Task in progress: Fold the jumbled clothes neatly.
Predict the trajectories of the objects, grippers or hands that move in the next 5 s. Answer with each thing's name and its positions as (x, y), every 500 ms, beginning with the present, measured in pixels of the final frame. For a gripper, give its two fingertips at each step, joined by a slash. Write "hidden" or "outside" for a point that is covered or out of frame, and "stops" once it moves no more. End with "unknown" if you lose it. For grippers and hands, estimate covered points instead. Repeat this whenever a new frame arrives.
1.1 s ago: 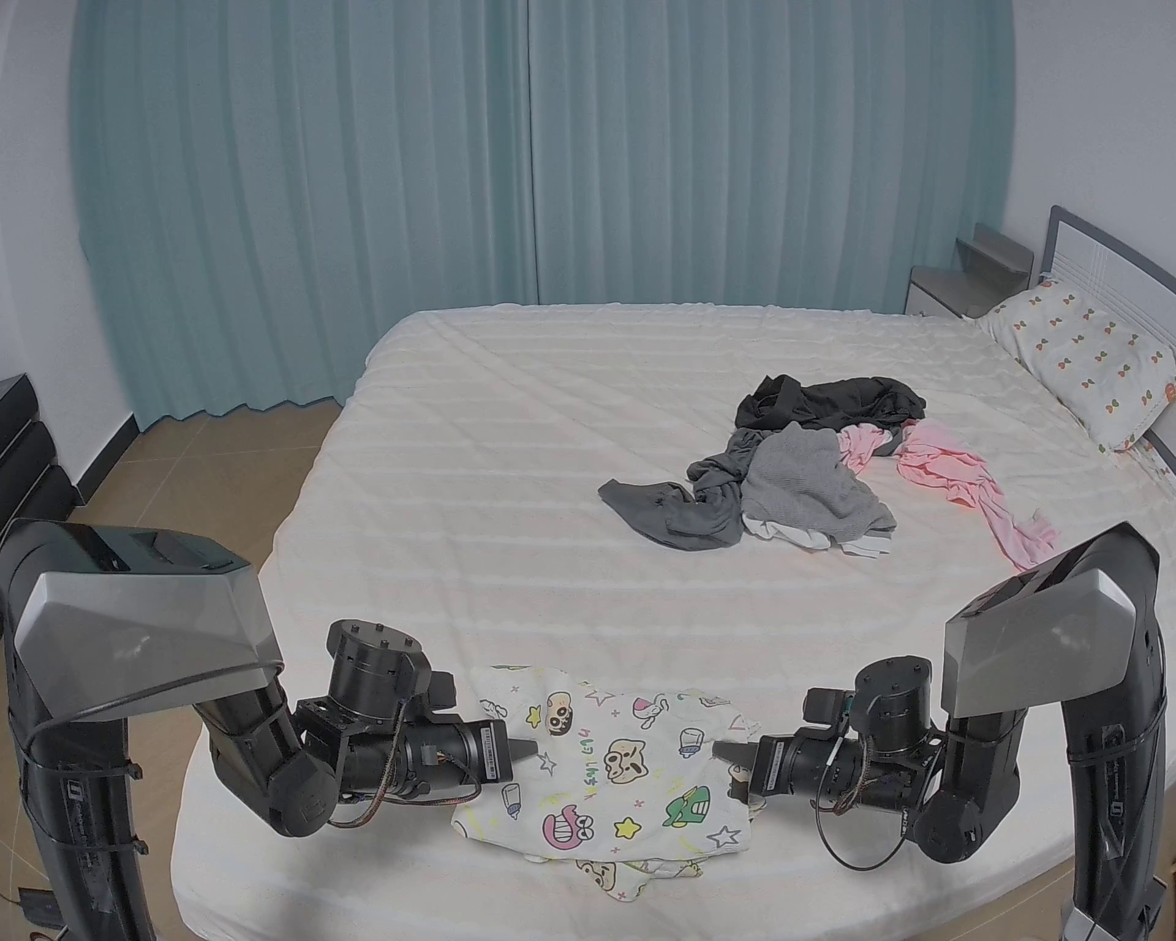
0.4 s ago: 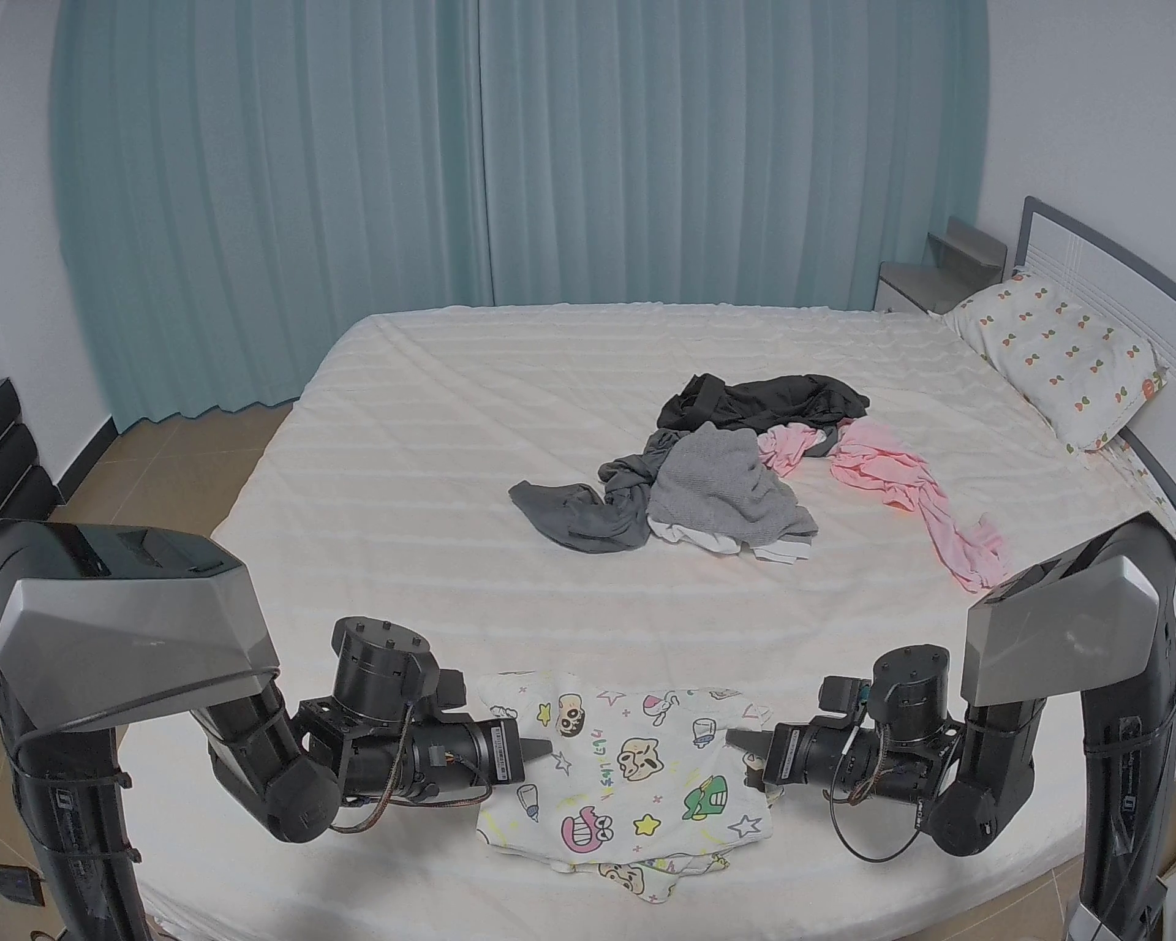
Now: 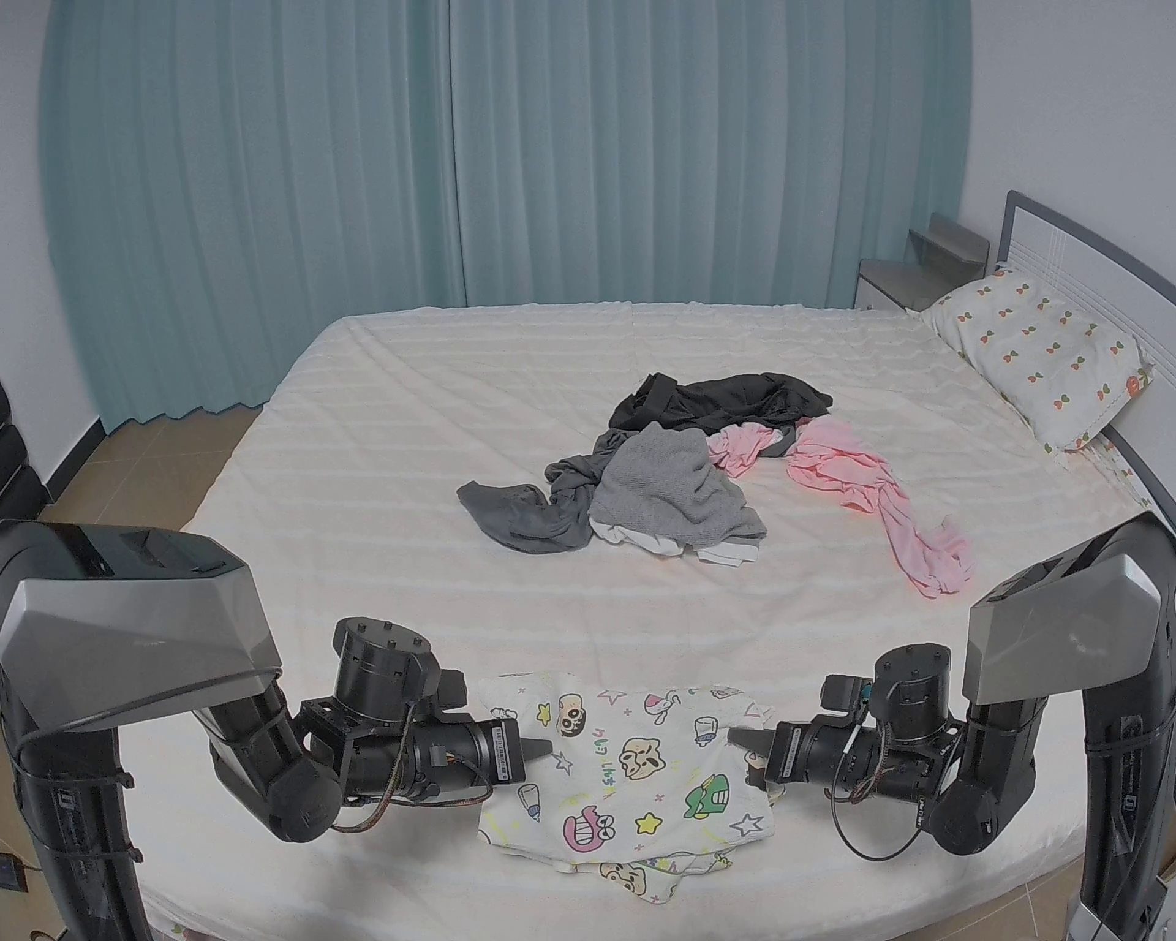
white cartoon-print garment: (628, 774) (621, 787) (614, 796) stops
robot's left gripper: (542, 747)/(547, 747) (528, 756)/(533, 756) (489, 769)/(526, 763) (443, 730)/(513, 710) (483, 734)/(551, 712) (486, 785)/(560, 781) (463, 734)/(536, 727) (341, 641)/(416, 628) (186, 653)/(267, 644) (68, 717)/(141, 716) outside/(51, 739)
robot's right gripper: (733, 732)/(736, 732) (730, 746)/(733, 746) (705, 760)/(756, 759) (718, 700)/(777, 706) (674, 696)/(731, 710) (688, 706)/(743, 722) (716, 652)/(771, 672) (858, 583)/(918, 595) (1040, 597)/(1089, 603) (1135, 623)/outside (1151, 737)/outside

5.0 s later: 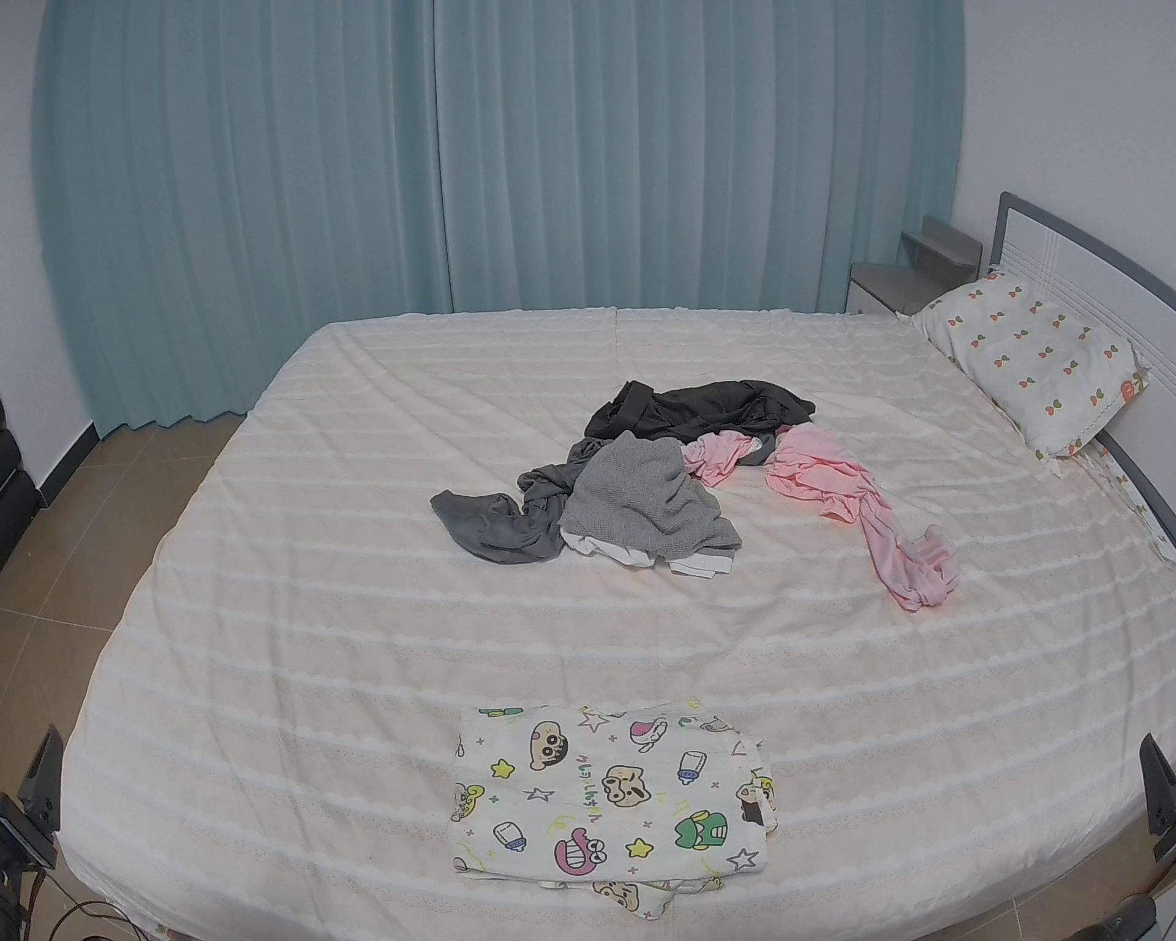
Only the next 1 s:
robot's left gripper: outside/(51, 739) (7, 773)/(79, 786) (58, 784)/(142, 831)
robot's right gripper: (1151, 737)/outside (1102, 784)/(1166, 738) (1091, 798)/(1156, 743)

